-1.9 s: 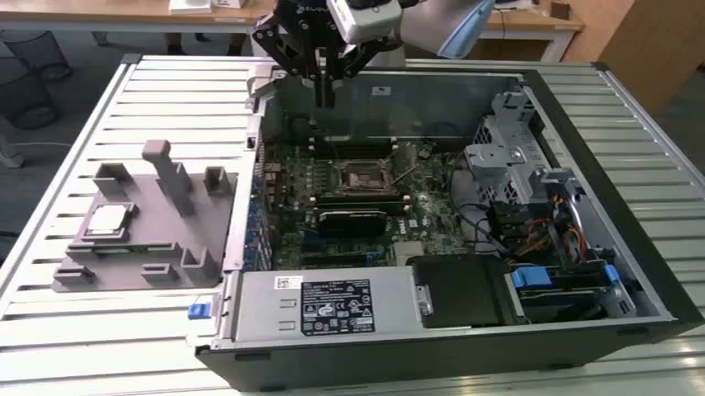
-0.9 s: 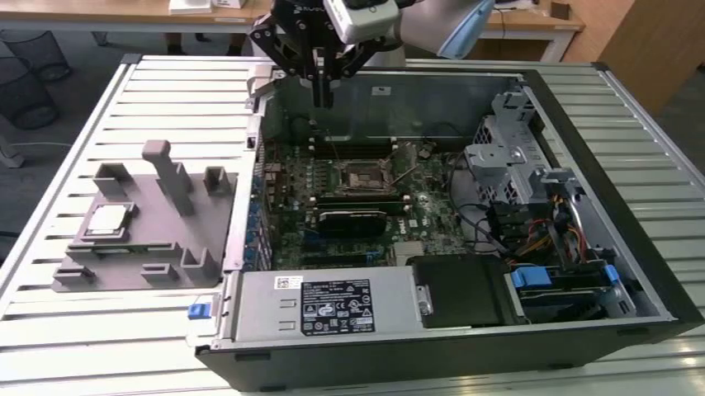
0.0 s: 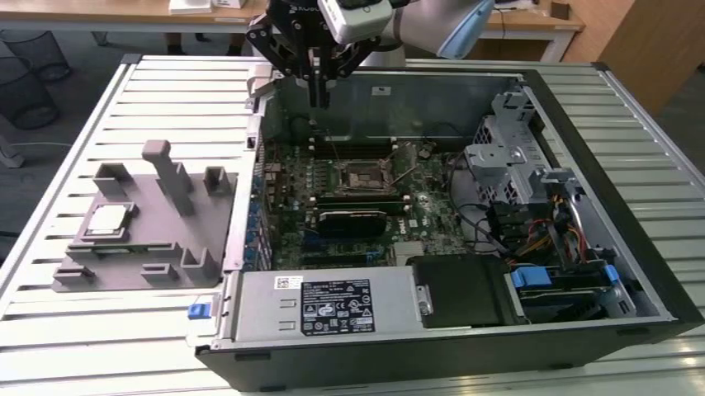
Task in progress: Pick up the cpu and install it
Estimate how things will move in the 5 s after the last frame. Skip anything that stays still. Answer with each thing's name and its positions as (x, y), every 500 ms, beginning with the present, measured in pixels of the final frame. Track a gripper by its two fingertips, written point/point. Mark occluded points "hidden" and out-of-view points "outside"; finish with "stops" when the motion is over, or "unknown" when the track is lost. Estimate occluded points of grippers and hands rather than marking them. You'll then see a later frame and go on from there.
gripper: (323, 112)/(316, 112) (321, 112)/(314, 112) (319, 112)/(312, 112) (317, 112)/(311, 112) (315, 112)/(308, 112) (313, 113)/(306, 112) (311, 113)/(304, 113) (308, 113)/(302, 113) (306, 113)/(299, 113) stops

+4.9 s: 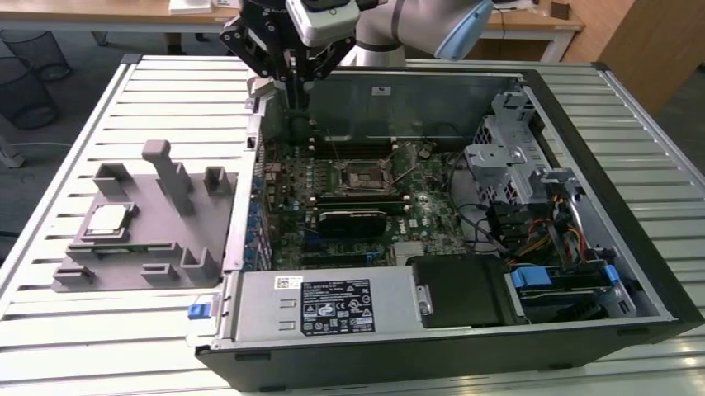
gripper: (302, 114)/(295, 113) (300, 114)/(293, 114) (297, 114)/(291, 114) (295, 114)/(288, 114) (292, 114)/(285, 114) (288, 114)/(281, 114) (284, 115)/(278, 114) (280, 115)/(273, 115) (275, 115)/(269, 115) (271, 115)/(264, 115) (267, 115)/(260, 115)

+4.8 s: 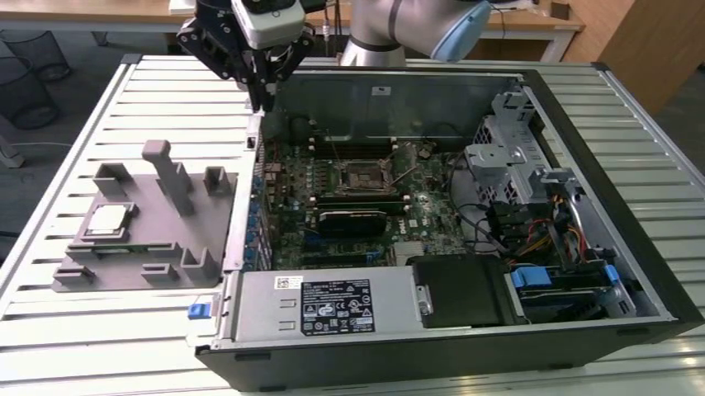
gripper: (268, 115)/(262, 115) (264, 115)/(257, 115) (261, 116)/(254, 115) (257, 116)/(250, 115) (250, 116)/(244, 116) (243, 116)/(236, 116) (235, 116)/(228, 116) (228, 116)/(221, 116) (222, 116)/(215, 116) (215, 116)/(209, 116) (208, 116)/(201, 116)

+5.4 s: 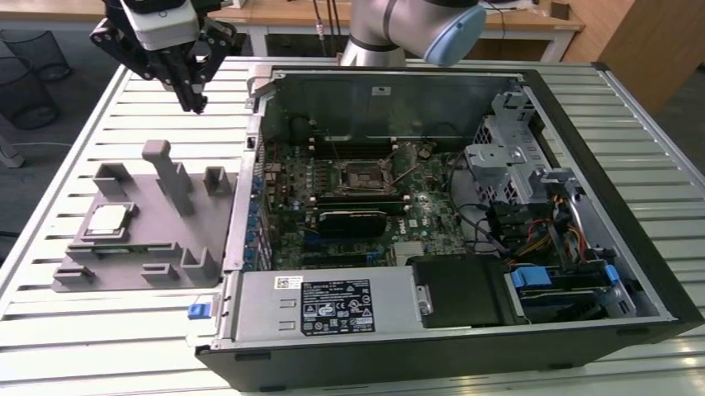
gripper: (202, 117)/(195, 116) (195, 117)/(188, 117) (184, 117)/(183, 117) (174, 117)/(173, 117) (164, 117)/(164, 117) (158, 117)/(158, 117) (153, 118)/(152, 118) (147, 118)/(147, 118) (139, 118)/(138, 118) (126, 118)/(126, 118) (114, 119)/(113, 119)

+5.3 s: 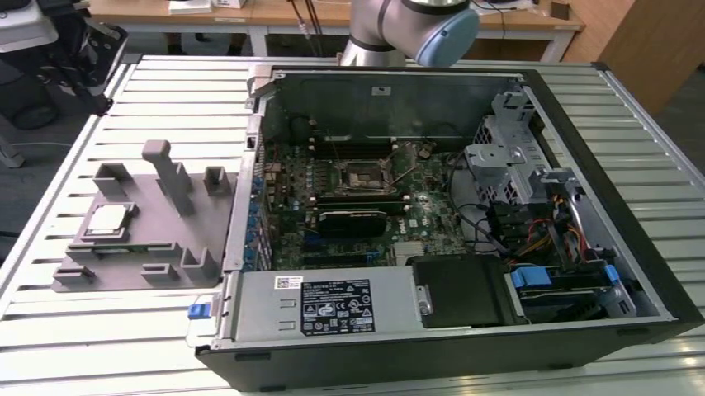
gripper: (106, 119)/(105, 119) (92, 119)/(91, 119) (78, 120)/(77, 120) (64, 120)/(64, 120) (51, 121)/(50, 121) (40, 121)/(39, 121) (30, 122)/(30, 122) stops

